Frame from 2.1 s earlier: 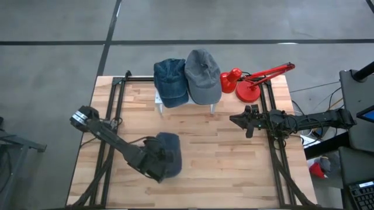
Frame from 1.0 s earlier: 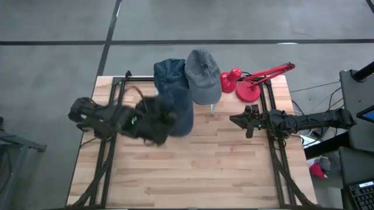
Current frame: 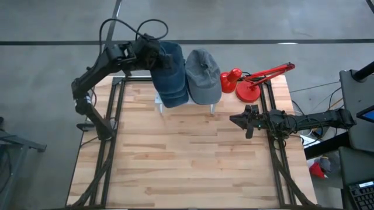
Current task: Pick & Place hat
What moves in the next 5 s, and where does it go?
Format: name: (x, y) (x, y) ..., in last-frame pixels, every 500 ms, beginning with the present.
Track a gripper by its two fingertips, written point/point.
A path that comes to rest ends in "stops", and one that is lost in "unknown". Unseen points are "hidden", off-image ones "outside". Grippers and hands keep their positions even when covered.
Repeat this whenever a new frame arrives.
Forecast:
dark blue baseball cap: (168, 68) (170, 71) (170, 72) (169, 72) (170, 74) stops
robot's left gripper: (163, 59)/(164, 59) (170, 63)/(170, 63) (168, 63)/(169, 63) (166, 64)/(167, 64) (171, 69)/(173, 69) (172, 70)/(175, 70) (170, 70)/(178, 70) (171, 67)/(178, 67) stops

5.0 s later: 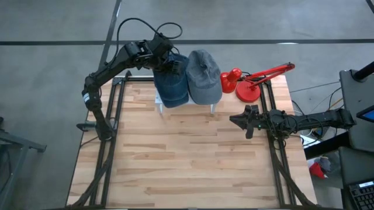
robot's left gripper: (170, 66)/(177, 67) (169, 64)/(177, 65) (169, 63)/(178, 64) (168, 59)/(179, 60) (167, 65)/(177, 72) (166, 87)/(176, 98) (157, 101)/(160, 113) (152, 117)/(153, 123) (150, 121)/(148, 132) stops
robot's right gripper: (230, 119)/(230, 118) (230, 119)/(230, 118) (230, 119)/(230, 118) (230, 119)/(230, 118) (230, 119)/(230, 118) (229, 120)/(229, 119) (229, 121)/(229, 120) (229, 120)/(229, 119) (234, 121)/(233, 119) (237, 123)/(237, 121) (236, 126)/(235, 125)

